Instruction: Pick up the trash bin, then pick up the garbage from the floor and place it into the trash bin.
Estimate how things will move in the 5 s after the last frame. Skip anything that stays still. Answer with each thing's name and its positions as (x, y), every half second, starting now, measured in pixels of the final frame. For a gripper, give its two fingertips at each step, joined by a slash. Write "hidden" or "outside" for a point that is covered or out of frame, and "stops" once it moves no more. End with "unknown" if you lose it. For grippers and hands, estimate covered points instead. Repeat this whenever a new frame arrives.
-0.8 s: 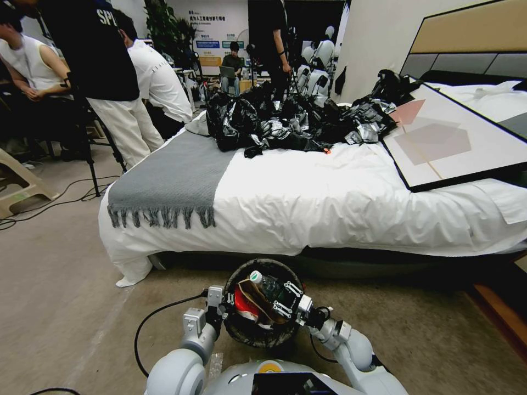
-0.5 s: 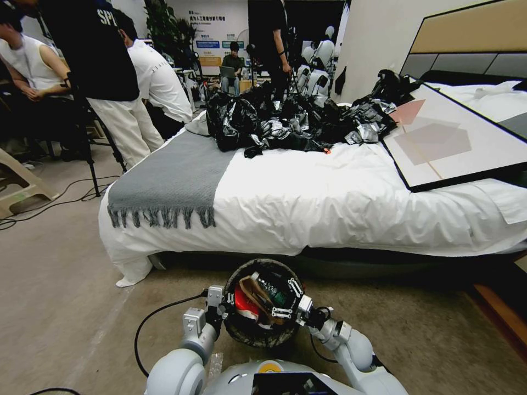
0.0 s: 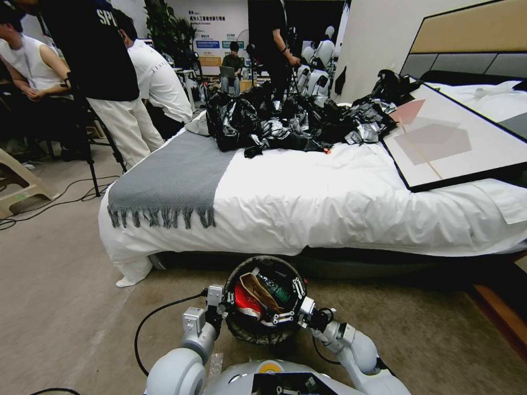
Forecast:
trash bin with black liner: (264, 300) (263, 304) (259, 300) (256, 298) (255, 297) (254, 297) (254, 296) (253, 295) stops
plastic bottle with green label: (273, 287) (270, 290) (267, 287) (265, 285) (263, 285) (263, 285) (263, 284) (261, 282) stops
robot's left gripper: (234, 283)/(234, 283) (233, 284)/(233, 284) (231, 284)/(231, 284) (226, 283)/(227, 283) (225, 282)/(225, 282) (225, 282)/(225, 282) (224, 280)/(224, 280) stops
robot's right gripper: (276, 274)/(259, 303) (288, 256)/(267, 286) (357, 221)/(320, 235) (368, 240)/(334, 244) (367, 239)/(333, 242) (366, 238)/(332, 241) (366, 238)/(332, 241) (366, 235)/(331, 239) (367, 236)/(333, 240) (365, 235)/(332, 239) (362, 236)/(329, 241)

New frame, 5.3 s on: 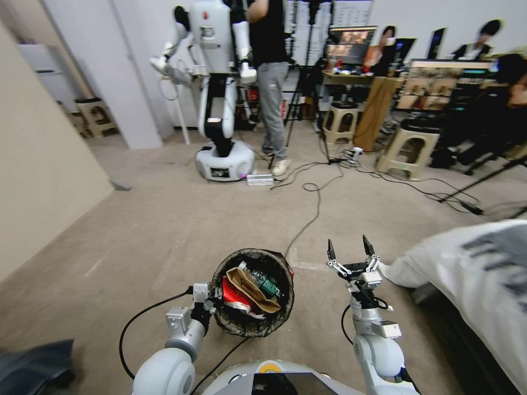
trash bin with black liner: (253, 292) (254, 292) (250, 289) (231, 279) (220, 284) (212, 291) (209, 291) (209, 289) (208, 286) (201, 286) (201, 286)
plastic bottle with green label: (260, 281) (262, 281) (259, 277) (240, 267) (228, 271) (218, 278) (216, 277) (216, 274) (216, 272) (205, 271) hidden
robot's left gripper: (222, 278)/(222, 278) (222, 277)/(223, 277) (220, 275)/(221, 275) (200, 270)/(200, 270) (185, 277)/(185, 277) (181, 292)/(181, 292) (182, 300)/(182, 300) (182, 301)/(187, 298) (174, 297)/(193, 289) (168, 289)/(195, 278) (167, 274)/(196, 266)

